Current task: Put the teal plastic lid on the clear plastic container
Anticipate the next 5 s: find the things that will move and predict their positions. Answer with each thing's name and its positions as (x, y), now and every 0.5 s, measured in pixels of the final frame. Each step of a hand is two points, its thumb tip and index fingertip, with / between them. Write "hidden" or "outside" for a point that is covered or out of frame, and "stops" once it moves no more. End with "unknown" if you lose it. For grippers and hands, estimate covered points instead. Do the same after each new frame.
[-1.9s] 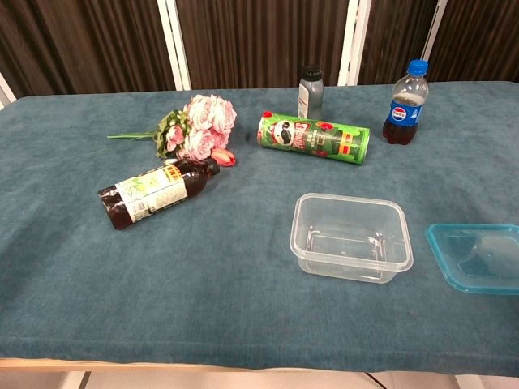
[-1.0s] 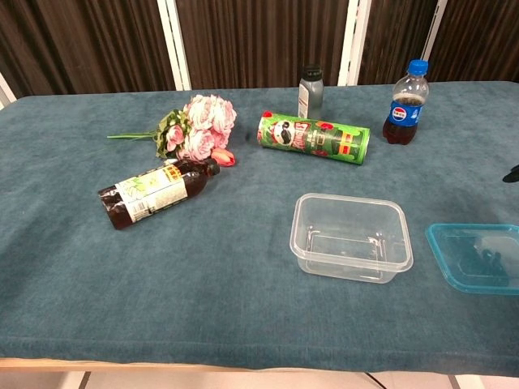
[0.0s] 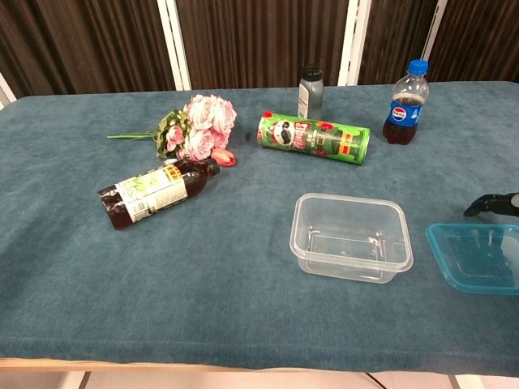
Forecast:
teal plastic lid: (494, 259) (494, 259) (494, 259) (491, 239) (470, 208) (414, 201) (376, 202) (370, 209) (365, 212) (357, 213) (351, 216)
five-fingered robot hand: (517, 297)/(465, 215) (517, 297)/(461, 224) (517, 297)/(461, 224) (517, 282)/(463, 204) (501, 253)/(449, 170) (432, 246)/(401, 163) (389, 247)/(369, 164) (384, 255)/(363, 172) (378, 258)/(358, 175) (369, 260)/(352, 177) (362, 262)/(347, 179)

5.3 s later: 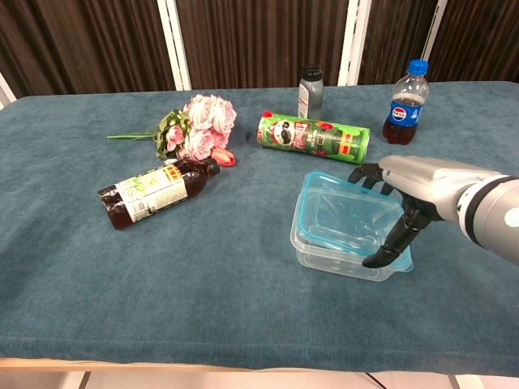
teal plastic lid: (352, 219) (351, 223) (354, 224) (357, 225) (361, 227) (367, 226) stops
clear plastic container: (350, 233) (350, 233) (353, 232) (356, 235) (360, 237) (366, 235) stops
five-fingered robot hand: (362, 264)/(348, 182) (362, 267)/(345, 187) (369, 271)/(337, 192) (372, 271)/(335, 195) (379, 273)/(338, 195) (394, 271)/(346, 187) (426, 253)/(365, 168) (397, 226)/(348, 162) (354, 220)/(322, 179) (355, 238)/(319, 196) (356, 247)/(320, 204)

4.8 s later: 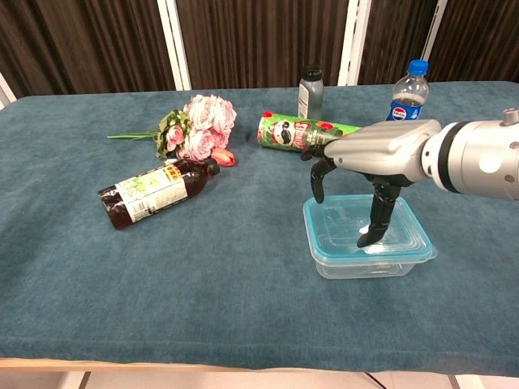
five-fingered robot hand: (358, 246)/(319, 203) (354, 248)/(320, 205) (354, 249)/(322, 208) (353, 251)/(321, 210) (364, 241)/(330, 201) (398, 239)/(360, 200) (399, 236)/(365, 204) (395, 233)/(367, 205) (405, 242)/(369, 204) (409, 244)/(371, 205) (411, 246)/(371, 207)

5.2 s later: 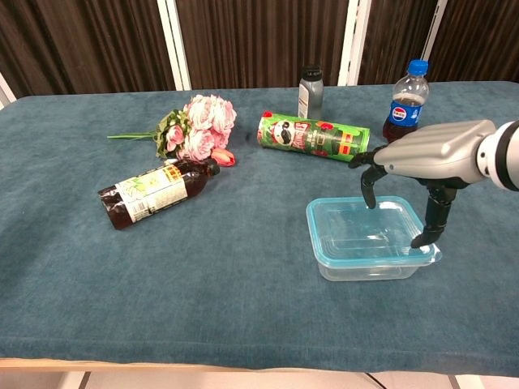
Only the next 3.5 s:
five-fingered robot hand: (411, 246)/(371, 208) (409, 246)/(371, 208) (410, 246)/(373, 209) (410, 247)/(374, 211) (409, 248)/(374, 212) (415, 237)/(377, 199) (445, 192)/(398, 138) outside

